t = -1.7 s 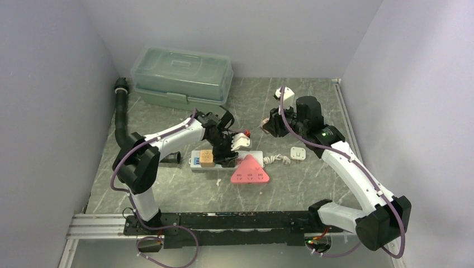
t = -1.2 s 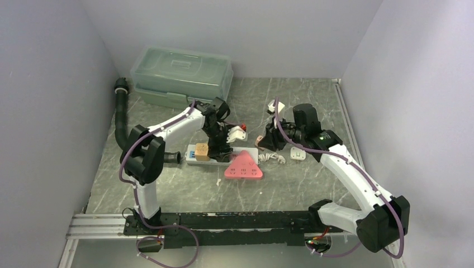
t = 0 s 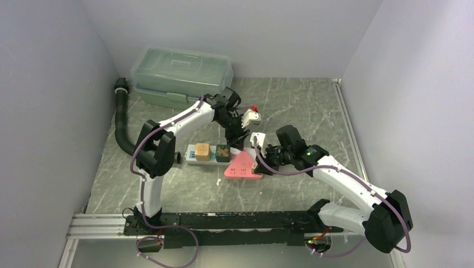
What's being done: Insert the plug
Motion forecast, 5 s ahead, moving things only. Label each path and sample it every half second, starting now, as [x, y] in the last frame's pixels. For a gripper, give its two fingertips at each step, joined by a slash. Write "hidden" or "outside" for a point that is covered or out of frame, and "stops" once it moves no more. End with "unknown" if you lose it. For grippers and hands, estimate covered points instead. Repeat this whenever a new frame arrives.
pink triangular socket: [244, 167] [244, 167] [244, 167] [244, 167] [244, 167] [243, 167] [243, 168] [238, 169] [234, 169] [231, 169] [229, 169]
orange cube adapter: [202, 152] [202, 152] [202, 152] [202, 152] [202, 152] [202, 152] [202, 152] [201, 148] [199, 144] stops
small beige-pink plug: [256, 167] [255, 167] [254, 167] [254, 167] [254, 167] [253, 167] [252, 167] [247, 168] [242, 169] [240, 170] [237, 170]
robot's left gripper: [243, 140]/[244, 150] [246, 144]/[246, 152] [248, 147]/[247, 152] [248, 148]/[247, 153] [248, 148]/[248, 152] [248, 149]/[248, 152] [248, 150]/[248, 151] [245, 151]/[245, 151] [240, 150]/[240, 150] stops
robot's right gripper: [255, 170]/[257, 165] [253, 168]/[255, 163] [253, 168]/[254, 163] [253, 168]/[254, 163] [253, 168]/[254, 163] [253, 168]/[254, 163] [252, 169]/[253, 164] [243, 171]/[244, 166] [239, 171]/[240, 166] [238, 172]/[240, 167] [235, 173]/[237, 168]

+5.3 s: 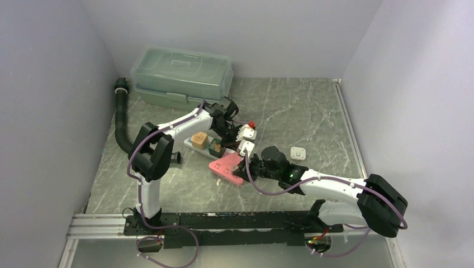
robot's right gripper: [234, 173]/[236, 168] [230, 173]/[233, 169] [229, 173]/[232, 169] [224, 179]/[230, 172] [230, 190]/[243, 173] [225, 177]/[232, 165] [225, 174]/[231, 163] stops

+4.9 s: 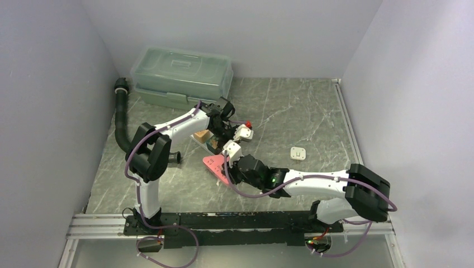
white square plug: [298, 153] [298, 153] [298, 153] hidden [298, 153] [298, 153] [298, 153] [294, 153] [293, 153] [285, 148] [255, 113]
robot's left gripper: [235, 153]/[235, 153] [235, 153]/[235, 153] [236, 153]/[236, 153] [236, 146]/[236, 152] [238, 127]/[240, 144] [227, 115]/[232, 131] [226, 115]/[231, 132] [224, 119]/[229, 135] [223, 119]/[228, 135] [222, 119]/[228, 136] [226, 117]/[233, 135]
robot's right gripper: [223, 172]/[227, 168] [223, 172]/[227, 168] [229, 188]/[243, 170] [250, 138]/[272, 135] [283, 140]/[304, 148] [291, 149]/[311, 157] [289, 147]/[308, 155] [288, 146]/[303, 152] [283, 148]/[301, 155] [282, 152]/[294, 155] [252, 106]/[264, 110]

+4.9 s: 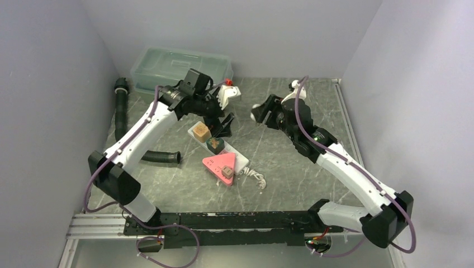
white square plug: [256, 113] [242, 110] [234, 109] [233, 109] [233, 124] [230, 133] [233, 126] [229, 117] [223, 113] stops
robot's left gripper: [225, 117]/[232, 135] [227, 116]/[234, 134] [230, 113]/[236, 127] [231, 114]/[231, 115] [230, 127]/[231, 129] [228, 138]/[228, 140] [224, 129]/[222, 151] [215, 105]/[221, 134] [217, 99]/[224, 127] [219, 104]/[223, 123] [222, 109]/[224, 129]
robot's right gripper: [255, 110]/[268, 114] [238, 104]/[250, 109] [231, 103]/[242, 108] [228, 106]/[238, 110] [236, 116]/[250, 108] [228, 138]/[233, 128] [232, 129]/[233, 127] [231, 113]/[233, 112] [225, 111]/[226, 110] [221, 113]/[224, 112] [214, 116]/[219, 114]

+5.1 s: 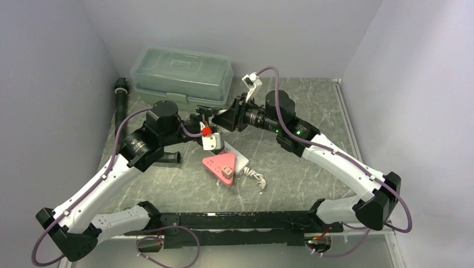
white square plug: [221, 117] [227, 121] [233, 126] [226, 138] [219, 151] [219, 154] stops
robot's left gripper: [222, 110]/[224, 130] [220, 107]/[224, 134] [187, 138]/[197, 159] [187, 162]/[192, 182] [193, 158]/[196, 176] [199, 161]/[200, 169] [203, 164]/[204, 168] [204, 165]/[204, 167] stops
robot's right gripper: [213, 119]/[217, 117] [219, 122]/[221, 121] [227, 125]/[230, 123] [215, 150]/[217, 147] [212, 153]/[214, 151] [211, 157]/[213, 154] [212, 159]/[214, 157] stops

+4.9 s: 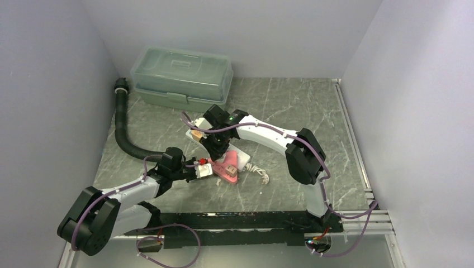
pink triangular socket: [225, 166] [226, 166] [227, 165] [228, 164] [230, 162] [233, 160] stops
small beige-pink plug: [232, 170] [232, 170] [233, 169] [235, 167] [238, 165] [242, 161] stops
white square plug: [220, 156] [220, 156] [221, 155] [222, 154] [224, 153] [232, 146] [237, 138] [243, 131] [246, 134] [250, 143] [247, 141]
robot's left gripper: [205, 168]/[206, 169] [205, 167]/[205, 168] [205, 166]/[205, 166] [213, 162]/[213, 162] [217, 160]/[217, 160] [213, 165]/[213, 165] [215, 164]/[215, 164] [192, 127]/[192, 127] [188, 142]/[188, 142] [207, 143]/[207, 143] [209, 147]/[209, 147]
robot's right gripper: [213, 160]/[215, 157] [213, 160]/[215, 158] [213, 159]/[215, 157] [215, 158]/[217, 156] [218, 156]/[220, 154] [230, 147]/[232, 145] [231, 145]/[233, 142] [236, 131]/[238, 129] [238, 131]/[241, 129] [244, 143]/[247, 142] [239, 137]/[242, 135]

